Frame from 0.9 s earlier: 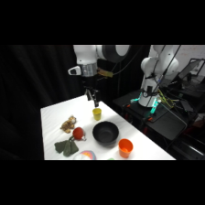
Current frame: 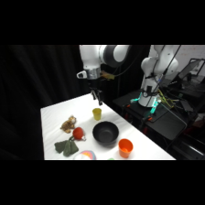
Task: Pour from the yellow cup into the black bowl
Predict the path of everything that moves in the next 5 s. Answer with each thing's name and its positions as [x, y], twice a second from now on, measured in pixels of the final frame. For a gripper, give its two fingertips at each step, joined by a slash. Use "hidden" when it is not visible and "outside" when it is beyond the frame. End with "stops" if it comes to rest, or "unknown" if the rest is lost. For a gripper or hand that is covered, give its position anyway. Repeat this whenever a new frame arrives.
yellow cup: [97, 114] [97, 114] [97, 114] [97, 114] [98, 114] [97, 113] [94, 107] [97, 104] [107, 112] [114, 117] [119, 116]
gripper: [95, 99]/[100, 105] [97, 105]/[101, 110] [98, 109]/[102, 115] [99, 113]/[102, 119] [99, 117]/[100, 118] [98, 117]/[99, 117] [95, 110]/[95, 111] [97, 105]/[97, 106] [108, 116]/[108, 116] [121, 121]/[122, 121] [124, 115]/[124, 115]

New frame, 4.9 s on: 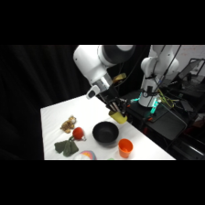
yellow cup: [118, 117] [124, 110] [129, 105] [121, 108] [109, 110] [94, 108] [92, 106] [89, 105] [87, 106] [88, 109] [88, 113]
gripper: [123, 116]/[124, 116] [128, 108]/[129, 108] [134, 101]/[134, 101] [125, 108]/[125, 108] [115, 109]/[116, 109] [97, 108]/[98, 108] [83, 102]/[83, 102] [84, 105]/[84, 106] [88, 110]/[88, 110] [89, 112]/[89, 113] [89, 116]/[89, 116]

